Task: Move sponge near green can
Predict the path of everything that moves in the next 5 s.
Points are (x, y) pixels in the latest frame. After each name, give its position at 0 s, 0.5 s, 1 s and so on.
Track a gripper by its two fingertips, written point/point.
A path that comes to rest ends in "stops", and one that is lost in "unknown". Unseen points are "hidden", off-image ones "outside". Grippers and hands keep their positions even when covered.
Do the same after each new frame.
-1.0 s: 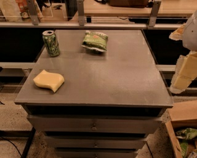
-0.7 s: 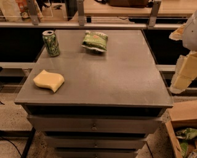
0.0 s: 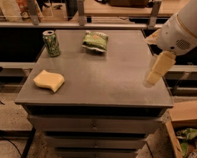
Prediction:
yellow sponge: (49, 81) (49, 81) (49, 81) (49, 81) (49, 81) (49, 81) (49, 81) (49, 81) (49, 81) (49, 78) (51, 74)
robot gripper: (147, 85)/(146, 40) (131, 80)/(131, 39) (115, 80)/(115, 41) (89, 79)/(90, 43) (78, 79)/(79, 45) (72, 85)/(74, 49) (64, 92)/(66, 56) (57, 96)/(60, 61) (53, 95)/(56, 66) (51, 89)/(54, 71) (54, 84)/(56, 67)

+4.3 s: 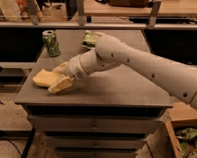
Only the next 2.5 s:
yellow sponge: (48, 79) (50, 75) (52, 71) (54, 68) (55, 66) (57, 65)
robot gripper: (51, 90)/(53, 72) (53, 85)/(55, 68) (55, 80)/(57, 65) (56, 77)/(59, 61) (57, 76)/(61, 56) (57, 76)/(63, 52)

